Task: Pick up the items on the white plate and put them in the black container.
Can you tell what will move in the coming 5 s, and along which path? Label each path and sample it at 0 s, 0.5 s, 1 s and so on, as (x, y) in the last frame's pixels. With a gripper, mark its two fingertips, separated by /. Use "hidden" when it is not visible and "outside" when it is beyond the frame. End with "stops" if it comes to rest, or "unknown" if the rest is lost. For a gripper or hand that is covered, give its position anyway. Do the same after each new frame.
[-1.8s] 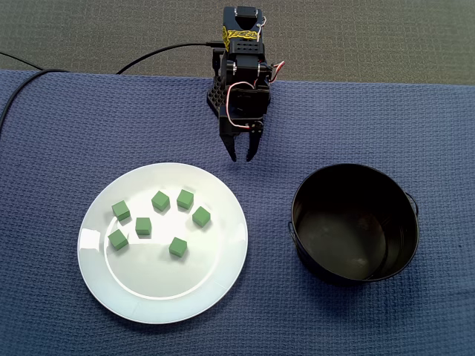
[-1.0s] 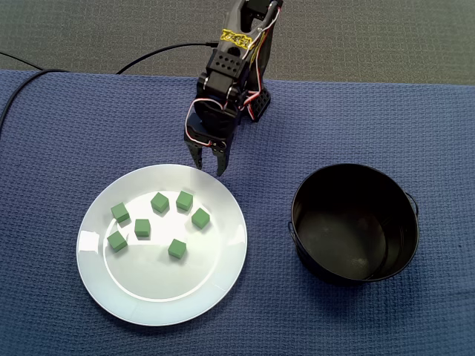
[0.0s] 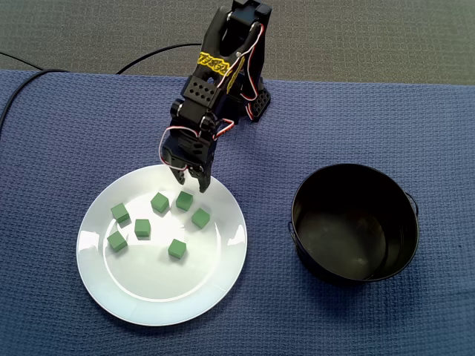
green cube: (184, 200) (184, 200) (184, 200) (193, 191) (242, 207) (290, 223) (339, 240) (356, 248) (363, 251) stops
gripper: (181, 186)/(188, 190) (175, 199)/(184, 204) (175, 201)/(182, 205) (187, 191)/(189, 193) (248, 186)/(251, 186) (324, 202)/(326, 202) (327, 217)/(341, 224) (250, 188)/(274, 204) (179, 189)/(196, 206) (187, 203)/(203, 219) (191, 211)/(206, 225)

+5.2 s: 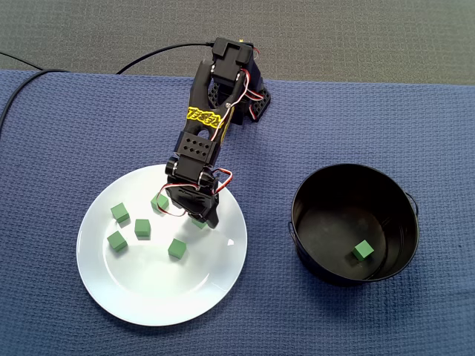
green cube: (200, 218) (196, 217) (254, 200) (311, 195) (319, 212) (327, 229) (332, 240) stops
gripper: (190, 213)/(201, 223) (189, 216)/(191, 217) (216, 179)/(218, 180) (318, 206)/(320, 207) (320, 215)/(339, 226) (242, 167)/(270, 182) (154, 163)/(168, 185) (147, 188)/(163, 208) (144, 193)/(160, 210) (146, 195)/(157, 207) (147, 199)/(148, 201)

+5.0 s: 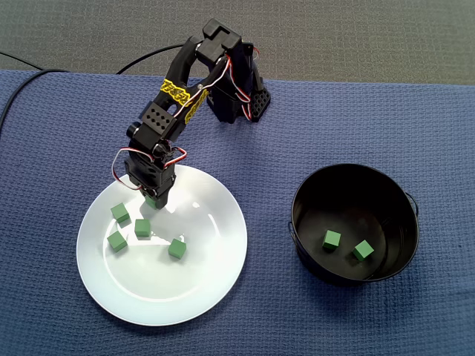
green cube: (153, 200) (161, 171) (354, 199) (360, 214) (365, 220) stops
green cube: (177, 248) (177, 248) (177, 248) (177, 248) (177, 248) (177, 248) (177, 248) (177, 248) (177, 248) (167, 245) (159, 234)
gripper: (147, 199)/(148, 201) (158, 171)/(158, 172) (344, 200)/(346, 201) (353, 217)/(361, 222) (283, 187)/(330, 197) (179, 224)/(213, 241) (166, 235)/(197, 252) (155, 240)/(184, 256) (153, 249)/(171, 259) (159, 248)/(161, 250) (154, 237)/(155, 239)

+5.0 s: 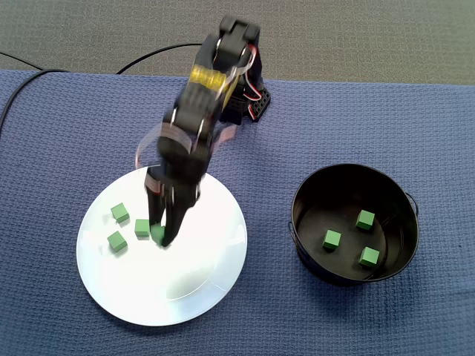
green cube: (159, 234) (345, 174) (380, 214) (372, 232) stops
green cube: (142, 228) (142, 228) (142, 228) (142, 228) (142, 228) (142, 228) (142, 227) (142, 218) (141, 179) (270, 160) (348, 191)
gripper: (154, 237)/(155, 239) (341, 180)/(343, 180) (365, 218)/(367, 219) (313, 196)/(353, 209) (150, 183)/(134, 213) (153, 203)/(141, 236) (141, 210)/(136, 233) (141, 212)/(139, 219) (133, 200)/(132, 202) (268, 139)/(270, 139) (347, 200)/(349, 201)

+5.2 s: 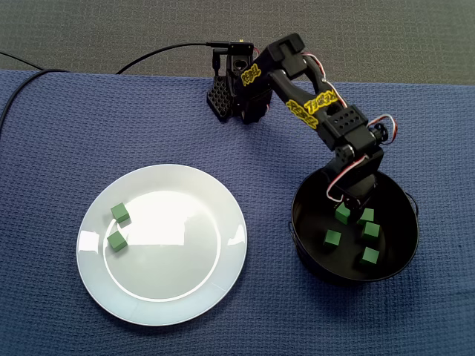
green cube: (343, 214) (340, 225) stops
green cube: (120, 213) (120, 213) (120, 213) (120, 213) (120, 213) (120, 213) (121, 208) (124, 204) (172, 182) (338, 191) (366, 214)
gripper: (337, 209)/(339, 211) (329, 174)/(372, 192) (137, 147)/(146, 181) (110, 170)/(119, 202) (106, 190)/(115, 218) (108, 197)/(113, 214) (108, 202)/(109, 204) (110, 204)/(110, 206) (142, 181)/(142, 183) (351, 188)/(354, 188) (356, 224)/(358, 225)

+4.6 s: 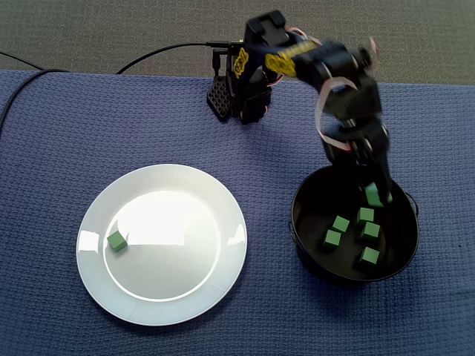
green cube: (377, 194) (364, 219) (354, 239) (350, 246) stops
green cube: (117, 241) (117, 241) (117, 241) (117, 241) (117, 241) (117, 241) (117, 241) hidden hidden (288, 173) (344, 220)
gripper: (364, 200)/(366, 200) (354, 223)/(357, 224) (337, 186)/(381, 200) (107, 175)/(118, 205) (102, 213)/(113, 249) (99, 223)/(111, 255) (103, 226)/(110, 247) (103, 227)/(104, 229) (78, 174)/(77, 175) (332, 169)/(334, 169) (337, 222)/(341, 224)

